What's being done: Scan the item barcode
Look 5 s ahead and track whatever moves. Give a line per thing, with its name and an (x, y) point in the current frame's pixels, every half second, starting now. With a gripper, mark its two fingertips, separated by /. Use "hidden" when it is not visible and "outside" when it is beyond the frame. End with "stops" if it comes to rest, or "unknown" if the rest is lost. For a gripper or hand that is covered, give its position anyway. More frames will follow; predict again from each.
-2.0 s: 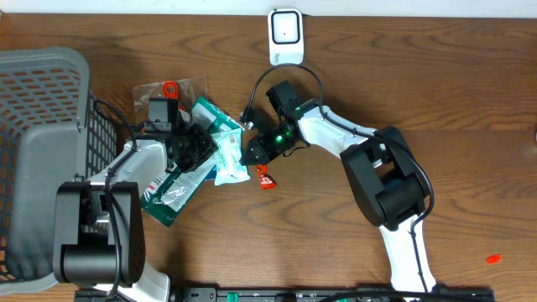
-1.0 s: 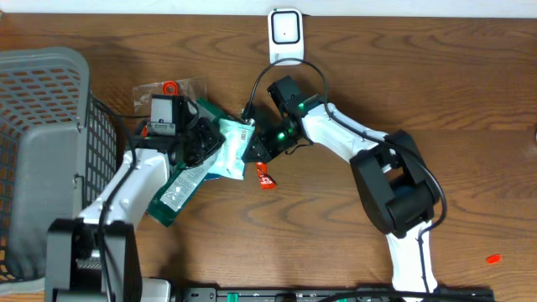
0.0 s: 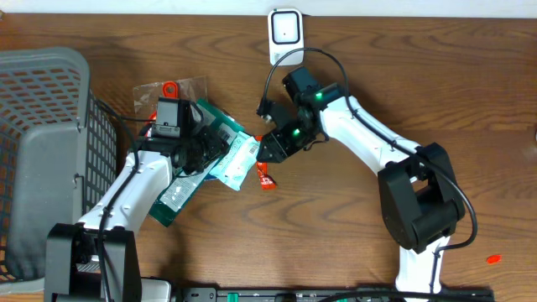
robot's left gripper: (221, 140)/(232, 133) (216, 151)/(233, 141) (215, 159)/(232, 149) (216, 167)/(233, 156) (216, 165)/(233, 155) (216, 165)/(233, 154) (216, 165)/(233, 154) (216, 165)/(233, 155) (217, 166)/(233, 156) (219, 163)/(235, 153) (234, 155)/(248, 145)
robot's right gripper: (259, 160)/(272, 152) (261, 157)/(279, 153) (259, 154)/(278, 148) (258, 151)/(273, 145) (258, 151)/(271, 146) (254, 152)/(266, 148) (249, 156)/(261, 152) (246, 159)/(256, 156) (250, 158)/(250, 158) (251, 158)/(251, 158) (264, 148)/(264, 148)

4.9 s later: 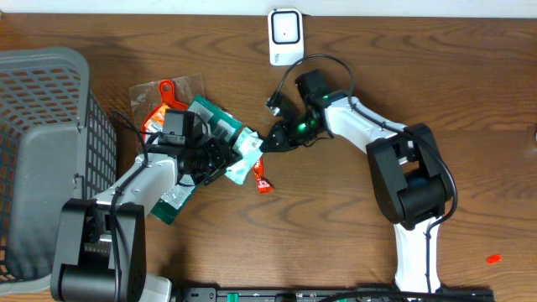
pale green wipes packet: (244, 155) (246, 155) (249, 149) (251, 148) (250, 147) (250, 147) (251, 145) (252, 144) stops
robot's left gripper: (231, 156)/(245, 146) (236, 155)/(250, 146) (229, 174)/(244, 164) (230, 158)/(244, 147) (231, 156)/(245, 141) (235, 157)/(248, 138) (242, 156)/(252, 135) (248, 146)/(254, 130) (250, 136)/(250, 134) (236, 140)/(246, 122) (218, 133)/(230, 116)
robot's right gripper: (261, 149)/(261, 149) (262, 148)/(262, 148) (268, 142)/(268, 142) (269, 140)/(269, 140) (266, 138)/(266, 138) (266, 137)/(266, 137) (265, 135)/(265, 135) (266, 133)/(266, 133) (266, 132)/(266, 132) (266, 129)/(266, 129) (267, 127)/(267, 127)

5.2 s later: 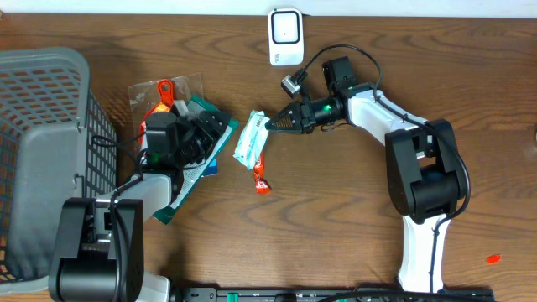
pale green wipes packet: (252, 140) (252, 125) (254, 118) (257, 113) (262, 113) (265, 112) (274, 125) (291, 158) (308, 191) (311, 198) (311, 198)
robot's left gripper: (221, 119)/(233, 105) (232, 103)/(242, 97) (240, 92)/(245, 93) (251, 100)/(252, 102) (267, 108)/(267, 113) (267, 109)/(266, 113) (267, 110)/(266, 113) (268, 111)/(266, 114) (268, 111)/(266, 114) (264, 141)/(268, 131) (277, 171)/(285, 163)
robot's right gripper: (267, 126)/(267, 126) (268, 112)/(268, 112) (269, 101)/(269, 101) (269, 97)/(269, 97) (269, 96)/(269, 96) (275, 90)/(275, 90) (275, 84)/(275, 84) (275, 84)/(275, 84) (279, 85)/(280, 85) (306, 120)/(327, 129) (321, 150)/(351, 157)

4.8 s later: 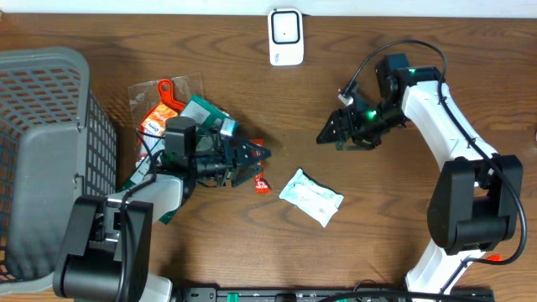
pale green wipes packet: (311, 198) (312, 198) (312, 199) (305, 200) (292, 198) (287, 196) (288, 195) (293, 195) (294, 195) (298, 194) (300, 193)
robot's left gripper: (267, 161)/(274, 152) (283, 200)/(297, 190) (280, 201)/(298, 194) (278, 194)/(297, 187) (278, 194)/(297, 186) (278, 193)/(297, 186) (278, 192)/(297, 185) (276, 191)/(296, 184) (275, 193)/(293, 183) (289, 186)/(300, 177) (292, 186)/(293, 185)
robot's right gripper: (319, 141)/(338, 148) (324, 173)/(353, 179) (313, 182)/(333, 194) (306, 189)/(323, 199) (294, 203)/(306, 204) (300, 202)/(300, 202) (303, 195)/(303, 195) (314, 171)/(317, 171) (308, 173)/(325, 172) stops

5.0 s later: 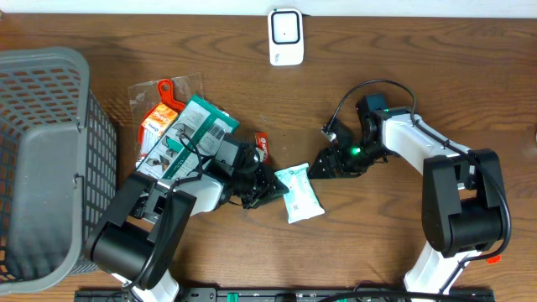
pale green wipes packet: (300, 193) (304, 188) (307, 182) (307, 182) (307, 182) (303, 184) (299, 187) stops
red coffee stick sachet: (263, 159) (268, 156) (273, 155) (279, 152) stops
robot's left gripper: (292, 186)/(293, 185) (297, 179)/(298, 179) (299, 155)/(300, 155) (272, 175)/(284, 165) (242, 177)/(253, 162) (261, 190)/(275, 178) (264, 193)/(280, 181) (271, 186)/(289, 177) (282, 176)/(297, 168) (286, 186)/(298, 178) (287, 188)/(295, 183)
robot's right gripper: (310, 176)/(326, 176) (310, 174)/(326, 174) (324, 167)/(341, 168) (321, 161)/(338, 168) (313, 163)/(330, 170) (295, 164)/(309, 171) (292, 168)/(303, 176) (293, 171)/(303, 177) stops

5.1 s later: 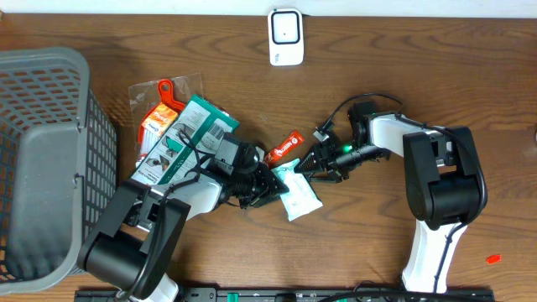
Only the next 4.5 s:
pale green wipes packet: (296, 190) (296, 190) (294, 189) (297, 189) (304, 172) (303, 127) (294, 97) (295, 94) (301, 87) (291, 75)
robot's right gripper: (296, 172)/(307, 180) (293, 176)/(300, 180) (287, 181)/(289, 181) (287, 181)/(289, 181) (300, 162)/(301, 162) (301, 113)/(303, 114) (286, 79)/(286, 81) (290, 79)/(291, 81) (296, 57)/(297, 59) (279, 55)/(280, 57)

